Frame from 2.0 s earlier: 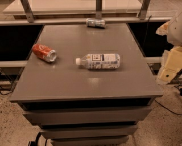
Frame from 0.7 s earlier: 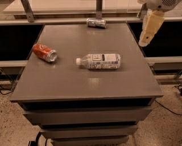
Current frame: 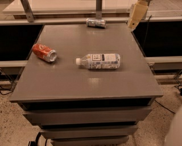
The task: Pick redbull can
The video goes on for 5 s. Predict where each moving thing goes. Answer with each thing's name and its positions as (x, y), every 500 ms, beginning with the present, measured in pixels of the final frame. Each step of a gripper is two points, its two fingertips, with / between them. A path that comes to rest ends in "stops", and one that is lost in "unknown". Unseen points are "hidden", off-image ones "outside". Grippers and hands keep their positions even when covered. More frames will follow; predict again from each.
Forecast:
robot gripper: (131, 30)/(128, 0) (124, 28)/(123, 0) (120, 27)/(119, 0) (114, 29)/(114, 0) (112, 30)/(112, 0) (109, 30)/(110, 0) (106, 31)/(108, 0) (105, 31)/(108, 0) (104, 29)/(107, 2) (104, 28)/(107, 5) (104, 28)/(107, 7)

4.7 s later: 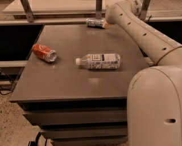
robot gripper: (104, 28)/(106, 6) (104, 28)/(107, 7) (103, 29)/(107, 9) (102, 30)/(107, 10) (102, 31)/(106, 10) (102, 30)/(106, 9) (101, 30)/(106, 10) (100, 30)/(104, 11) (100, 30)/(104, 11) (103, 27)/(104, 18) (104, 26)/(104, 20)

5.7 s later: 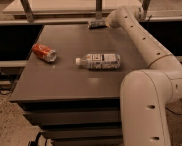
robot gripper: (107, 25)/(106, 20) (106, 25)/(106, 19) (105, 31)/(107, 11) (105, 33)/(108, 4) (103, 32)/(105, 7) (101, 29)/(102, 12) (101, 29)/(102, 12) (101, 29)/(102, 15) (101, 27)/(101, 18) (103, 25)/(102, 20) (105, 23)/(104, 19)

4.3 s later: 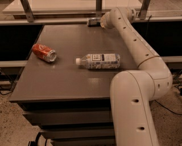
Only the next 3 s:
robot gripper: (102, 26)/(101, 20) (104, 24)/(103, 19) (106, 22)/(106, 18) (108, 20)/(108, 17) (109, 19)/(109, 16) (110, 23)/(110, 12) (110, 34)/(112, 0)

